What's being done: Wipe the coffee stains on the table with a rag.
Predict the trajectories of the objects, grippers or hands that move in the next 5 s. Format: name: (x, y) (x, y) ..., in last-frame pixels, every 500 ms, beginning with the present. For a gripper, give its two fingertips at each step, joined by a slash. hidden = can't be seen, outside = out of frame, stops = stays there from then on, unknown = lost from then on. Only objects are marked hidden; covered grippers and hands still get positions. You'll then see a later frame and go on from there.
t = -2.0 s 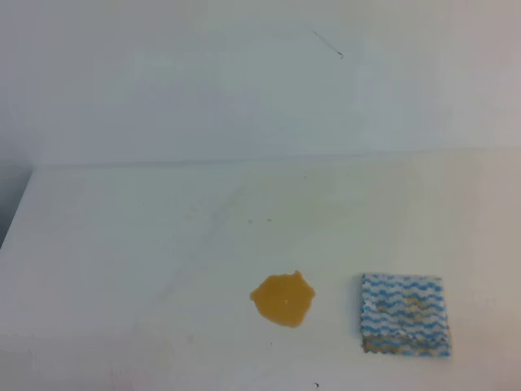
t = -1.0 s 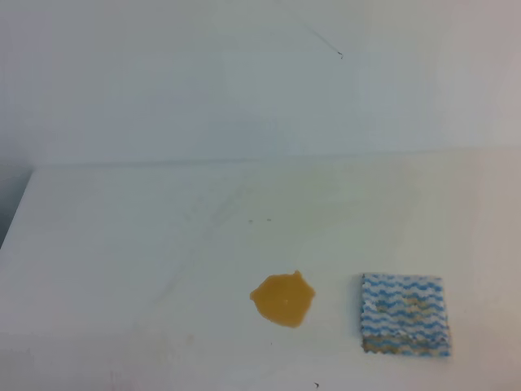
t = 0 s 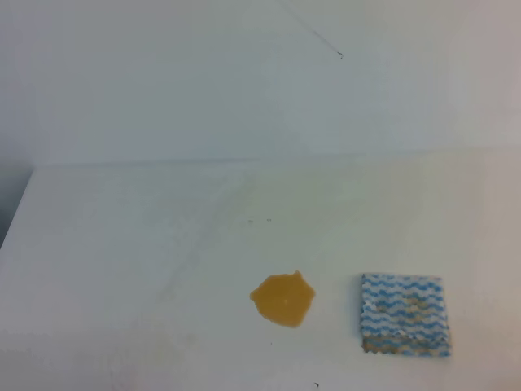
blue and white wavy striped rag: (405, 315) (405, 315) (405, 315) (405, 315) (405, 315) (405, 315) (405, 315) (398, 312) (367, 295) (333, 293) (248, 319)
robot's right gripper: outside outside outside outside outside (479, 252)/outside (395, 309)/(440, 276) (408, 310)/(418, 302) (370, 277)/(370, 277) (331, 278)/(331, 278) (247, 317)/(247, 317)

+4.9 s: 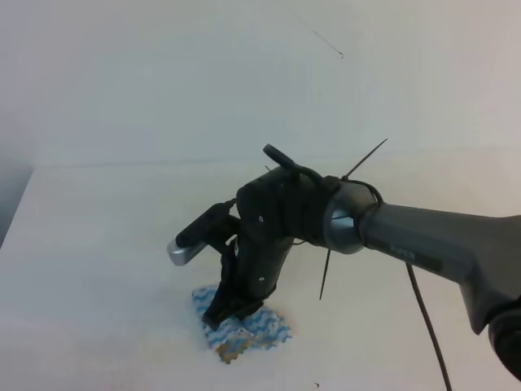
blue and white wavy striped rag: (239, 323) (300, 299) (317, 311) (233, 352) (297, 281) (419, 189) (399, 263) (362, 288) (359, 296) (381, 292) (383, 294)
robot's right gripper: (252, 311)/(252, 311) (295, 311)/(295, 311) (340, 299)/(340, 299) (218, 360)/(218, 360) (305, 272)/(305, 272) (423, 180)/(423, 179) (412, 239)/(412, 239) (386, 287)/(388, 287) (367, 274)/(368, 274) (376, 276)/(401, 264) (439, 197)/(469, 184)

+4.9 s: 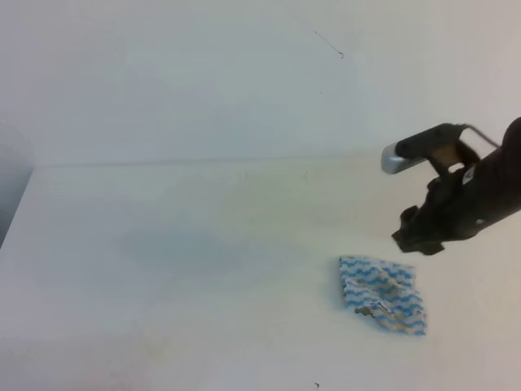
robot's right gripper: (404, 235)/(441, 217) outside outside outside outside outside outside outside outside stops

